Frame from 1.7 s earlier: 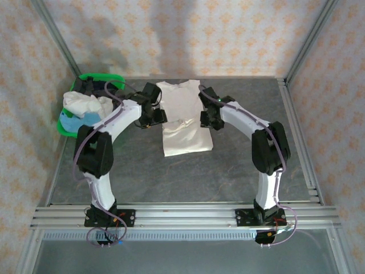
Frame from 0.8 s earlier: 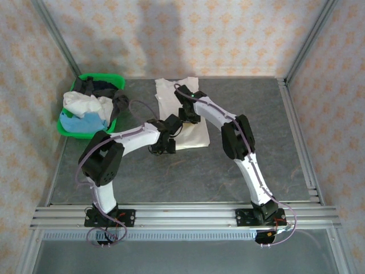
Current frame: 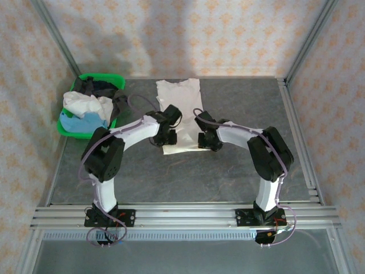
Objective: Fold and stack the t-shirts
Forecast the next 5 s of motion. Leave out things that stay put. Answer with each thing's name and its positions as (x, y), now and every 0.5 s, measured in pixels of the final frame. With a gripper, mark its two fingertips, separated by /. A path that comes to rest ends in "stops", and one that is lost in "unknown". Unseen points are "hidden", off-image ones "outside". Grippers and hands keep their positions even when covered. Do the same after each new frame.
white t-shirt: (182, 116) (188, 120) (190, 122) stops
robot's left gripper: (164, 143)/(171, 142) (166, 128)/(172, 128) (163, 125)/(172, 125) (167, 145)/(178, 146) (164, 162)/(173, 162) (166, 164)/(177, 163) (167, 165)/(173, 163) (167, 164)/(176, 162) (177, 159)/(177, 159) (168, 156)/(168, 155) (163, 132)/(163, 132)
robot's right gripper: (203, 146)/(210, 146) (207, 151)/(214, 152) (212, 155)/(218, 155) (202, 125)/(207, 126) (205, 120)/(212, 120) (217, 158)/(226, 159) (216, 157)/(222, 158) (214, 153)/(216, 154) (218, 155)/(218, 155) (222, 152)/(222, 152) (216, 123)/(216, 123)

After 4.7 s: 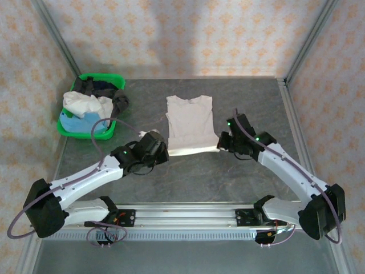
white t-shirt: (191, 126) (190, 123) (190, 121) (189, 118) (189, 123) (187, 128) (187, 130) (193, 131) (197, 134) (201, 137) (202, 137)
robot's left gripper: (166, 153)/(166, 153) (162, 122)/(162, 122) (165, 101)/(166, 101) (163, 105)/(174, 103) (168, 113)/(177, 111) (163, 146)/(172, 144) (148, 130)/(158, 125) (167, 146)/(172, 144) (182, 158)/(187, 157) (157, 141)/(163, 137) (168, 130)/(173, 128)
robot's right gripper: (222, 143)/(222, 143) (213, 114)/(213, 114) (207, 97)/(208, 98) (207, 102)/(214, 104) (205, 108)/(210, 109) (201, 136)/(208, 137) (214, 127)/(219, 127) (207, 122)/(214, 122) (220, 140)/(228, 140) (189, 137)/(197, 135) (193, 135)/(195, 135)

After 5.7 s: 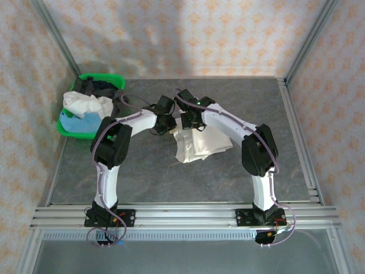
white t-shirt: (201, 137) (199, 138) (195, 139) (190, 141) (189, 142) (190, 141) (189, 140) (188, 141) (187, 141) (185, 142) (183, 144)
robot's left gripper: (169, 128)/(172, 127) (157, 138)/(163, 135) (170, 150)/(173, 148) (170, 149)/(173, 148) (171, 149)/(172, 148) (179, 150)/(180, 149) (169, 153)/(174, 149) (143, 156)/(150, 150) (152, 131)/(161, 126) (156, 146)/(159, 145) (160, 141)/(168, 139)
robot's right gripper: (192, 124)/(192, 124) (191, 125)/(191, 125) (186, 126)/(186, 126) (181, 128)/(181, 128) (177, 130)/(177, 130) (183, 124)/(183, 124) (179, 127)/(179, 127) (168, 140)/(175, 140) (175, 154)/(182, 154) (195, 156)/(203, 155) (188, 151)/(196, 150)

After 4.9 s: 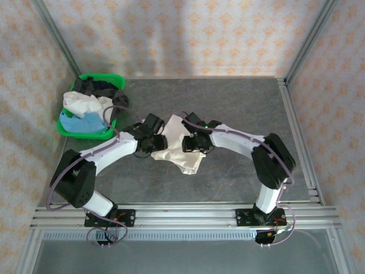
white t-shirt: (181, 144) (191, 140) (192, 141) (194, 142) (196, 142) (207, 136) (239, 119) (240, 118) (252, 110) (258, 111) (259, 111)
robot's left gripper: (154, 147)/(163, 145) (163, 155)/(170, 154) (161, 149)/(167, 148) (170, 147)/(175, 146) (167, 141)/(175, 139) (133, 132)/(145, 127) (127, 137)/(143, 130) (117, 138)/(137, 129) (114, 137)/(135, 129) stops
robot's right gripper: (187, 148)/(195, 148) (206, 142)/(214, 142) (201, 158)/(209, 157) (206, 158)/(216, 158) (195, 139)/(207, 139) (211, 133)/(222, 133) (240, 114)/(252, 114) (234, 120)/(246, 122) (244, 114)/(256, 113) (251, 118)/(265, 119) (260, 120)/(270, 128)

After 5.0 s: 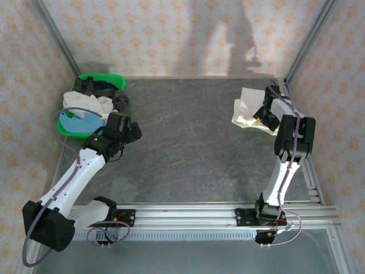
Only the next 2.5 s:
white t-shirt: (259, 111) (260, 106) (260, 101) stops
robot's left gripper: (113, 137)/(134, 129) (112, 137)/(132, 128) (111, 136)/(132, 128) (104, 136)/(126, 129) (106, 131)/(127, 127) (104, 125)/(124, 122)
robot's right gripper: (260, 120)/(270, 128) (263, 112)/(274, 117) (261, 110)/(272, 115) (259, 110)/(278, 119) (250, 130)/(268, 136) (245, 127)/(263, 131)

